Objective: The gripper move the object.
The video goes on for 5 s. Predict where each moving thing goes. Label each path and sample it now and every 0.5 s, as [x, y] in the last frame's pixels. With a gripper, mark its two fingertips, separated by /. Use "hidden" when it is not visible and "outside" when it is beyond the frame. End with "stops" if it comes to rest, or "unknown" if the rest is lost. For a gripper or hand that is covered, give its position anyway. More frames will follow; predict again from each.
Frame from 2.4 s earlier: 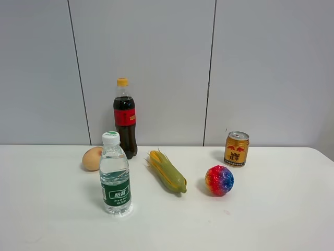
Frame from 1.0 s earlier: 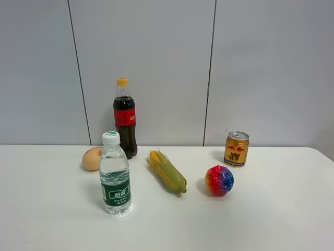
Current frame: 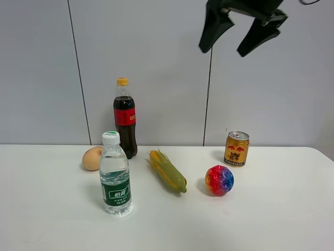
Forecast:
corn cob with green husk: [167, 171] [167, 171] [167, 171] [167, 171] [167, 171] [167, 171] [167, 171] [167, 171] [167, 171] [166, 166] [164, 153]
black robot gripper: [204, 52]/[241, 56] [187, 76]/[224, 77] [171, 100]/[207, 98] [155, 135]/[190, 129] [144, 161]/[179, 152] [144, 166]/[178, 158] [149, 175]/[181, 165] [150, 175]/[181, 166] [150, 174]/[181, 164] [151, 175]/[178, 167] [153, 160]/[173, 153]

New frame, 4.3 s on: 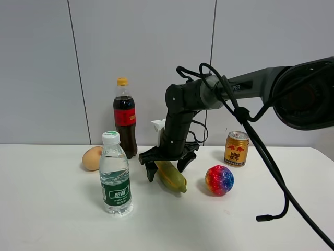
corn cob with green husk: [167, 171] [165, 158] [174, 109] [201, 6] [269, 50] [319, 141] [313, 176] [290, 185] [278, 191] [279, 193] [281, 196]
black robot gripper: [151, 181]/[180, 172] [152, 166]/[175, 158] [161, 113]/[181, 108] [181, 6]/[207, 4] [245, 54]/[274, 48] [300, 151]/[327, 142] [300, 184]/[322, 176] [278, 192]/[299, 185] [268, 183]/[291, 176] [275, 148]/[306, 141] [282, 113]/[321, 106]

